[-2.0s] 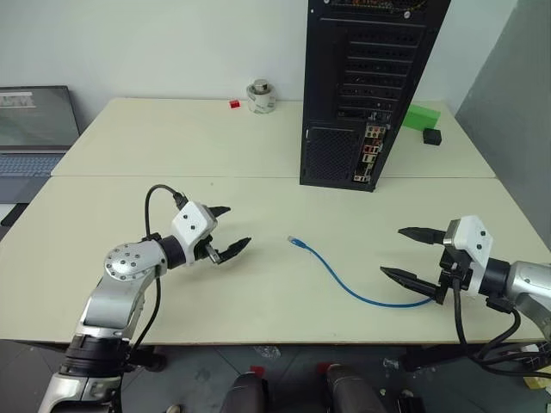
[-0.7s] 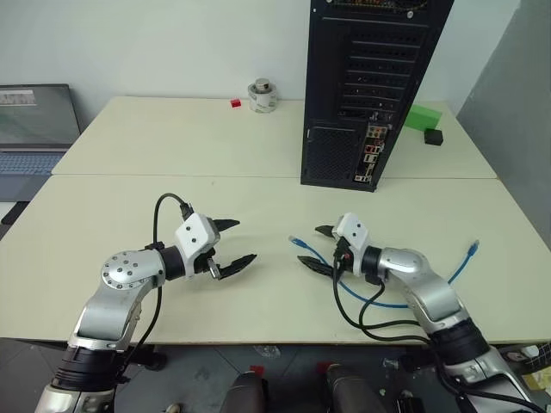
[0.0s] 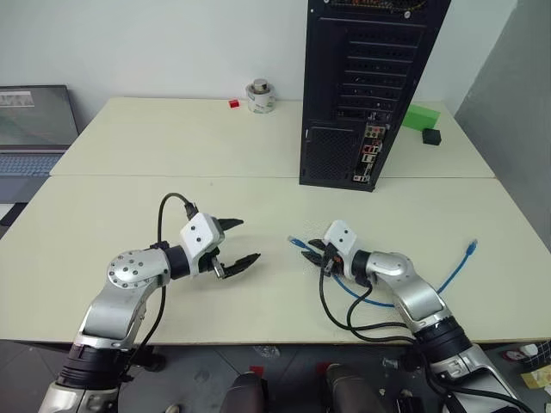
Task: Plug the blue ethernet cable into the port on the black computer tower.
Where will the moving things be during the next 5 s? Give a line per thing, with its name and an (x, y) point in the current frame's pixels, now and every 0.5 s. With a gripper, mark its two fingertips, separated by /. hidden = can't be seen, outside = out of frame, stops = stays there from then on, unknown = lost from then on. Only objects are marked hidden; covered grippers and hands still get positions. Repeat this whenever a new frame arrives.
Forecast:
blue ethernet cable: (384, 304) (390, 303) (393, 306) (393, 305) (393, 305) (393, 305) (391, 301) (391, 301) (392, 304) (396, 308) (397, 301)
left gripper: (244, 221)/(261, 254) (255, 227)/(269, 262) (288, 239)/(292, 278) (295, 258)/(295, 274) (296, 261)/(295, 270) (294, 252)/(295, 274) (293, 253)/(295, 274) (292, 259)/(295, 269) (294, 258)/(296, 268) (306, 252)/(302, 264) (309, 243)/(303, 257)
right gripper: (308, 242)/(301, 251) (308, 248)/(307, 251) (306, 262)/(305, 267) (307, 264)/(306, 268) (307, 264)/(306, 268) (307, 263)/(306, 267) (304, 260)/(304, 265) (305, 259)/(305, 265) (310, 253)/(309, 270) (319, 232)/(309, 267) (314, 240)/(304, 264)

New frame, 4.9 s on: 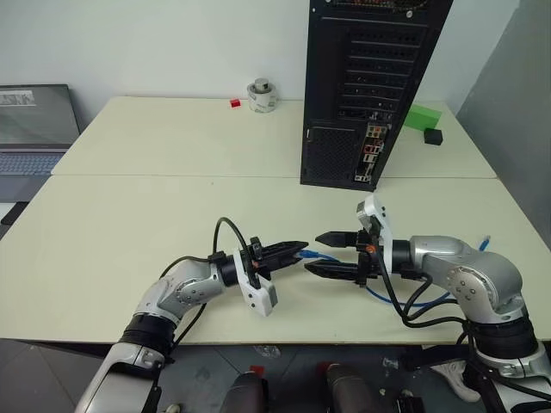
blue ethernet cable: (398, 302) (396, 299) (395, 298) (395, 297) (395, 297) (396, 294) (398, 287) (401, 279) (406, 266) (412, 264) (411, 262)
left gripper: (309, 244)/(303, 257) (307, 239)/(300, 254) (305, 237)/(299, 252) (304, 237)/(298, 252) (304, 237)/(298, 252) (300, 233)/(299, 249) (293, 221)/(300, 242) (286, 209)/(302, 235) (290, 190)/(312, 211) (293, 177)/(314, 197) (289, 174)/(310, 195)
right gripper: (315, 239)/(304, 266) (310, 241)/(303, 256) (306, 243)/(303, 249) (307, 243)/(304, 249) (308, 243)/(306, 249) (312, 236)/(310, 242) (326, 217)/(324, 222) (339, 197)/(338, 202) (358, 167)/(355, 171) (368, 155)/(365, 160) (369, 151)/(365, 156)

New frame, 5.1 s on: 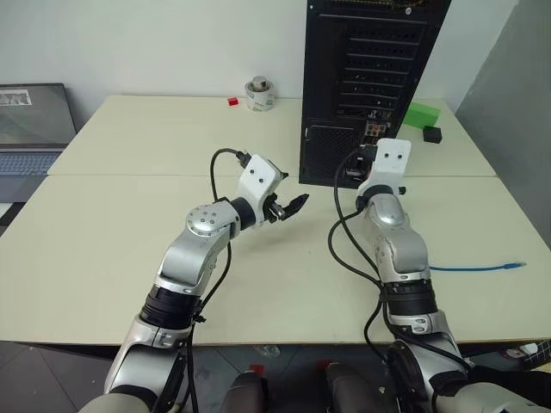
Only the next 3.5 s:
blue ethernet cable: (411, 262) (411, 262) (411, 261) (410, 260) (406, 257) (398, 253) stops
left gripper: (288, 174)/(309, 194) (287, 173)/(309, 193) (287, 172)/(307, 193) (286, 172)/(306, 193) (285, 172)/(305, 193) (284, 172)/(304, 192) (279, 171)/(300, 190) (270, 170)/(290, 189)
right gripper: (368, 151)/(365, 155) (371, 150)/(367, 154) (369, 150)/(366, 155) (369, 150)/(365, 154) (366, 149)/(362, 153) (359, 148)/(356, 152) (365, 148)/(352, 156) (384, 152)/(348, 164)

